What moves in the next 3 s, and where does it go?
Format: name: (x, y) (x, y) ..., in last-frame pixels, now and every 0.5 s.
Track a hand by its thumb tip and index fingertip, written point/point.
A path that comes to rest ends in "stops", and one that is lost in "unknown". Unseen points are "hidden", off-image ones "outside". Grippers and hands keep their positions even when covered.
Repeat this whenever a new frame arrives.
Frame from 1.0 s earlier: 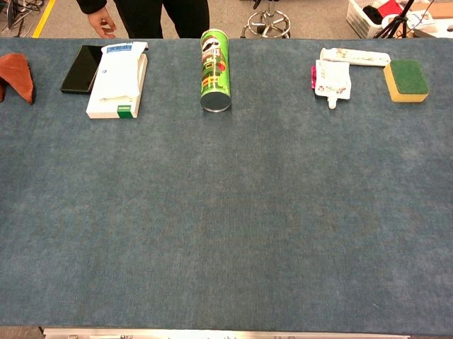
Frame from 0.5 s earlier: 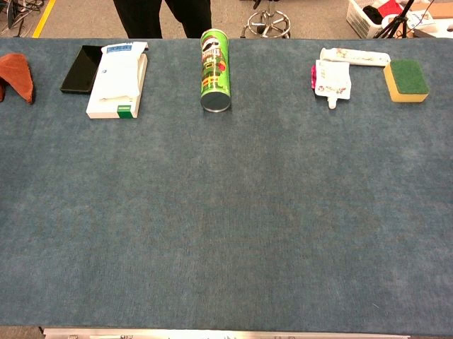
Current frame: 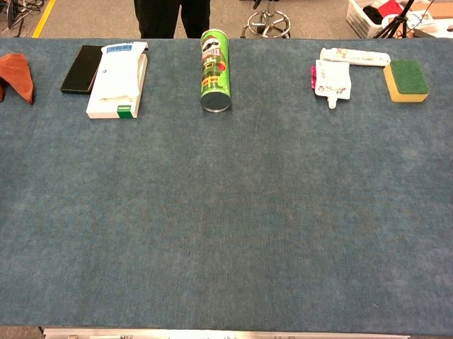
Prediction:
right hand: outside outside outside (447, 163)/(452, 119) (440, 163)/(452, 117) (433, 172)/(398, 115) (435, 194)/(355, 168)

